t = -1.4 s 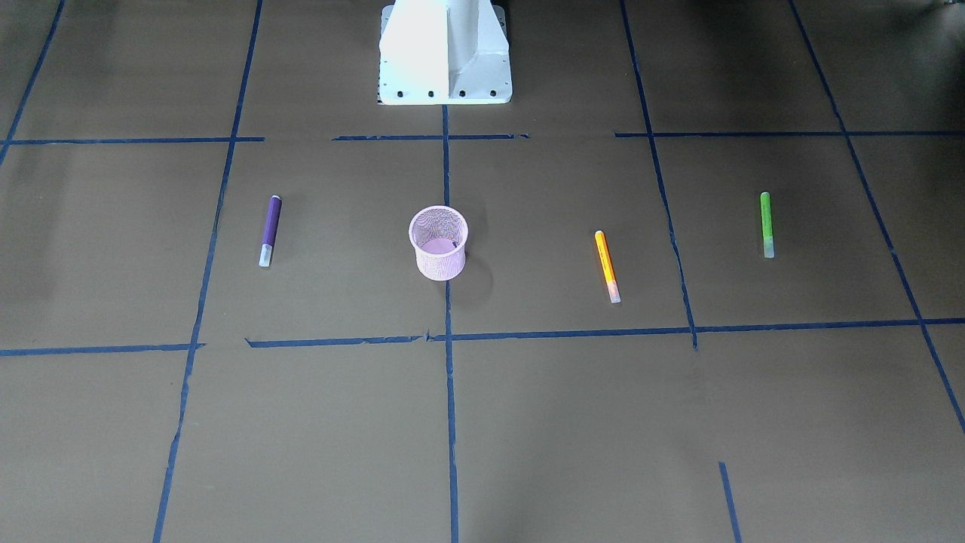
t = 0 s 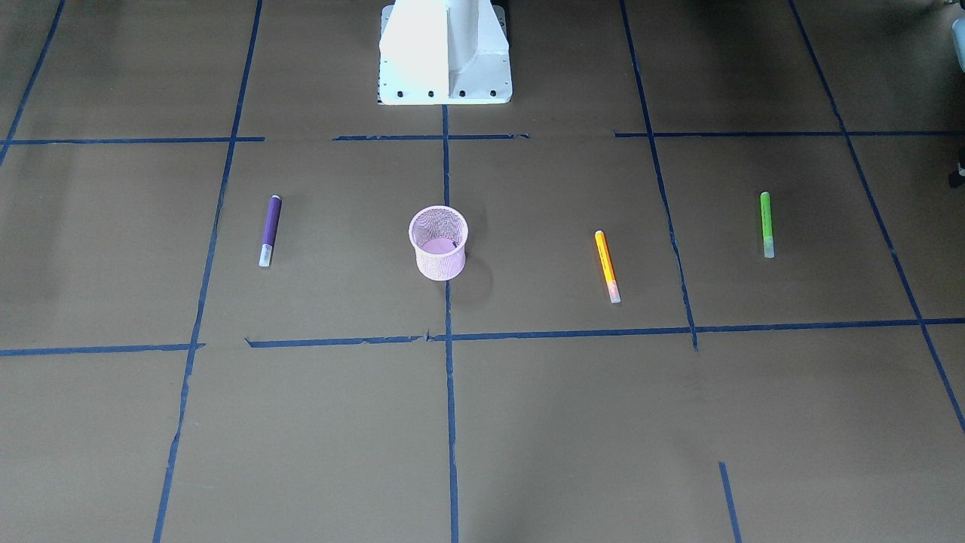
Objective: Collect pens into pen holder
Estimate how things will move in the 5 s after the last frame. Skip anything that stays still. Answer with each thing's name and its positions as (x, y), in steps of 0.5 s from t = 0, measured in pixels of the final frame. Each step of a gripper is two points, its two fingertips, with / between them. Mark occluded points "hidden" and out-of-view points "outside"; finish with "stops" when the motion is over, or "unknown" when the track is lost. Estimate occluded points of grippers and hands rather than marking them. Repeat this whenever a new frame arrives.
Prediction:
green pen: (766, 225) (766, 225) (766, 225) (766, 225) (766, 225) (766, 225) (764, 225) (761, 226) (752, 230) (695, 227) (584, 215)
robot's left gripper: outside/(941, 186) (924, 215)/(867, 196) (837, 228)/(786, 210) (789, 229)/(741, 213) (784, 231)/(741, 217) (784, 231)/(745, 217) (784, 232)/(747, 218) (769, 228)/(761, 225) (757, 237)/(748, 234) (680, 243)/(669, 238) (578, 228)/(566, 223)

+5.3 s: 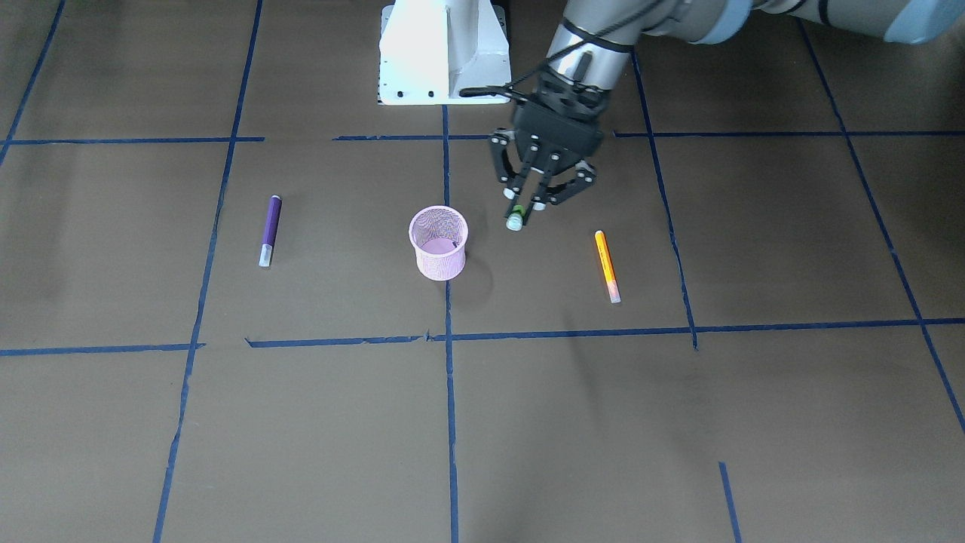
green pen: (522, 208) (495, 216) (468, 223) (441, 230) (438, 236) stops
robot's left gripper: (519, 221)/(508, 216) (458, 209)/(448, 205) (436, 228)/(426, 224) (447, 234)/(406, 221) (485, 255)/(428, 237) (536, 275)/(478, 260) (544, 274)/(487, 260) (549, 272)/(492, 258) (550, 271)/(493, 257) stops

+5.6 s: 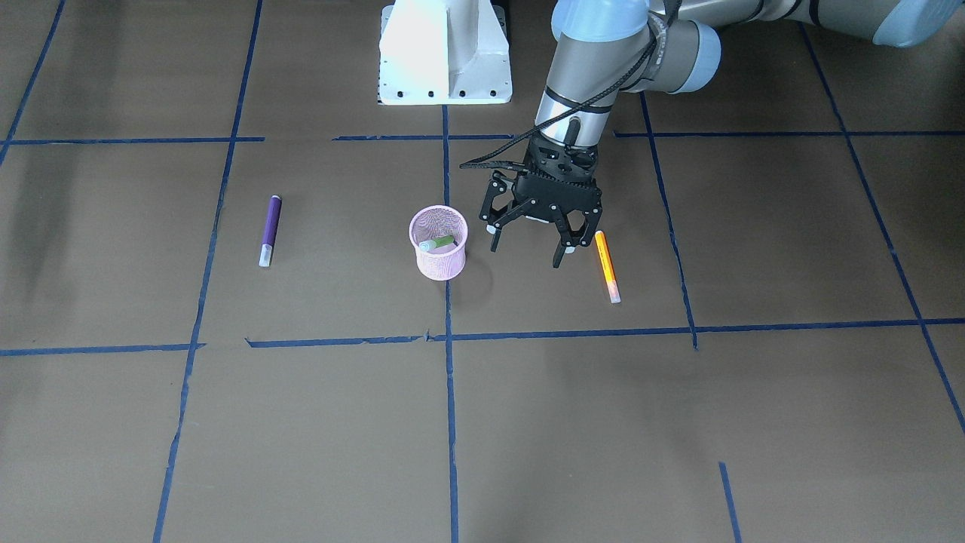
yellow pen: hidden hidden hidden (352, 231) (398, 215) (424, 232) (437, 241) stops
robot's left gripper: (552, 265)/(494, 250) (557, 266)/(500, 252) (571, 270)/(516, 257) (585, 271)/(531, 260) (589, 271)/(533, 260) (594, 269)/(539, 258) (618, 246)/(567, 241) (639, 248)/(592, 248) (636, 263)/(595, 263) (625, 268)/(592, 267) (610, 270)/(599, 269)
robot's right gripper: outside (94, 303)/(83, 306) (274, 275)/(264, 279) (375, 225)/(364, 229) (419, 215)/(408, 217) (440, 222)/(427, 224) (447, 214)/(399, 222) (434, 196)/(374, 206) (411, 182)/(353, 194) stops

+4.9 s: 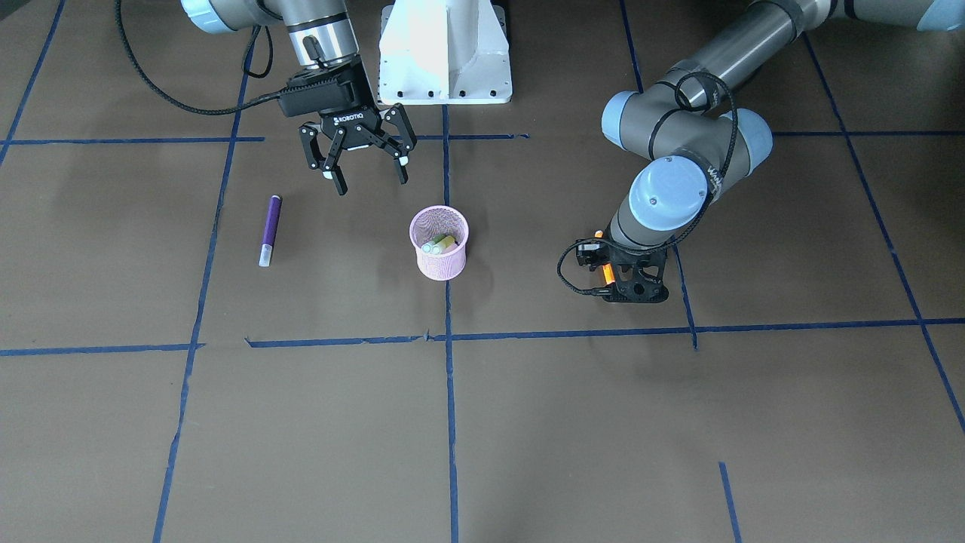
orange pen: (606, 267) (575, 271) (532, 257) (481, 232) (444, 217) (449, 234) (451, 241) stops
robot's left gripper: (611, 270)/(599, 269) (595, 272)/(586, 271) (528, 266)/(517, 264) (467, 233)/(455, 229) (444, 219)/(433, 215) (452, 233)/(440, 230) (472, 225)/(416, 209) (496, 231)/(434, 212) (507, 233)/(445, 215) stops
robot's right gripper: (404, 183)/(348, 194) (400, 182)/(344, 193) (374, 190)/(318, 199) (325, 201)/(269, 209) (286, 213)/(231, 219) (276, 216)/(223, 220) (285, 220)/(235, 221) (293, 231)/(245, 229) (293, 237)/(250, 233) (292, 234)/(257, 230) (293, 232)/(260, 228)

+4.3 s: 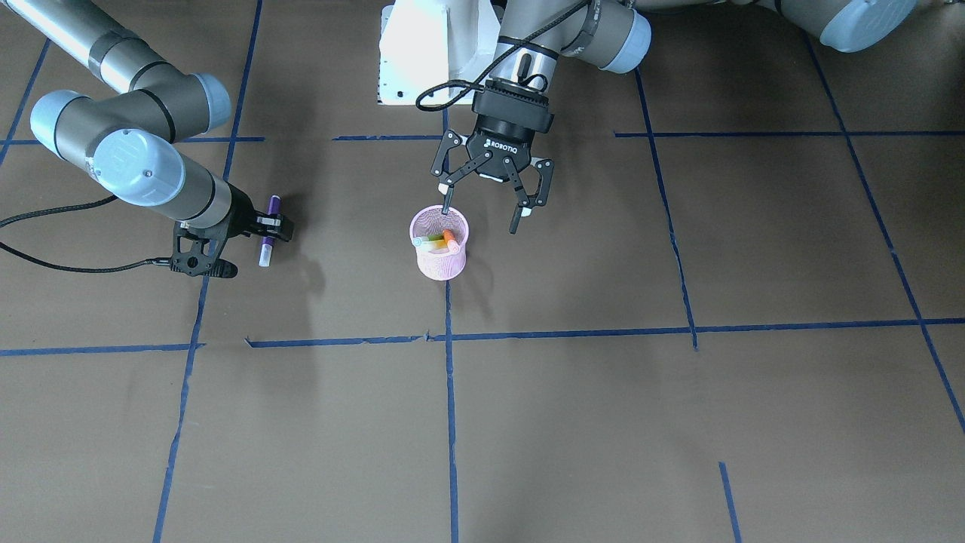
purple pen: (270, 231) (271, 231) (272, 231) (285, 233) (306, 237) (329, 239) (362, 232) (392, 218) (415, 210) (422, 217) (428, 227)
robot's left gripper: (508, 233)/(445, 215) (508, 233)/(446, 215) (508, 233)/(446, 216) (508, 233)/(447, 216) (507, 233)/(447, 216) (519, 237)/(460, 221) (557, 250)/(502, 236) (566, 253)/(511, 240) (570, 254)/(515, 241) (575, 256)/(520, 243) (626, 270)/(571, 257)
robot's right gripper: (292, 236)/(253, 232) (294, 232)/(259, 228) (290, 232)/(263, 228) (283, 229)/(275, 228) (293, 226)/(284, 226) (344, 237)/(334, 238) (395, 225)/(384, 226) (418, 213)/(408, 214) (428, 212)/(417, 213) (447, 205)/(405, 210) (417, 204)/(356, 211)

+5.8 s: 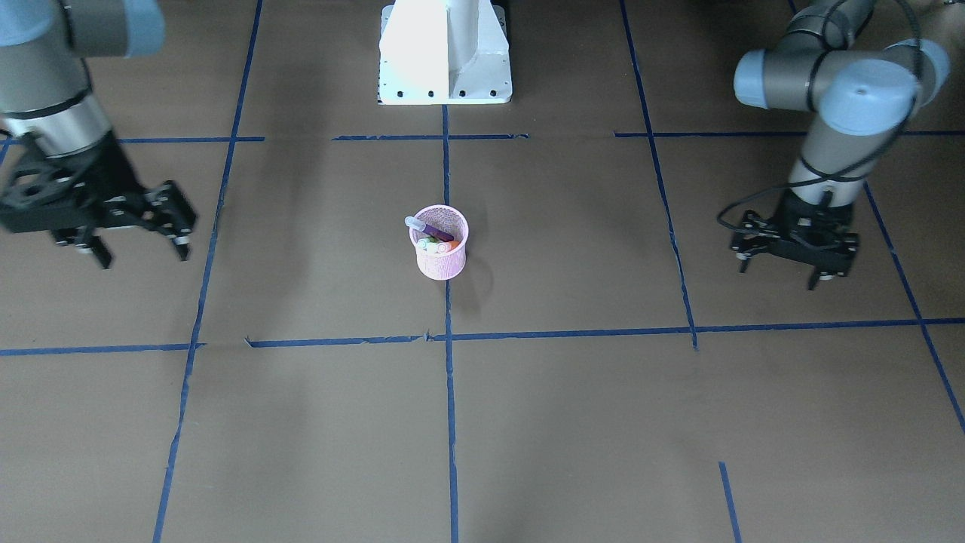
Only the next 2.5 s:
robot's left gripper: (843, 286)/(779, 270) outside/(905, 229) outside/(947, 191) outside outside outside
robot's right gripper: (137, 261)/(65, 270) outside outside stops

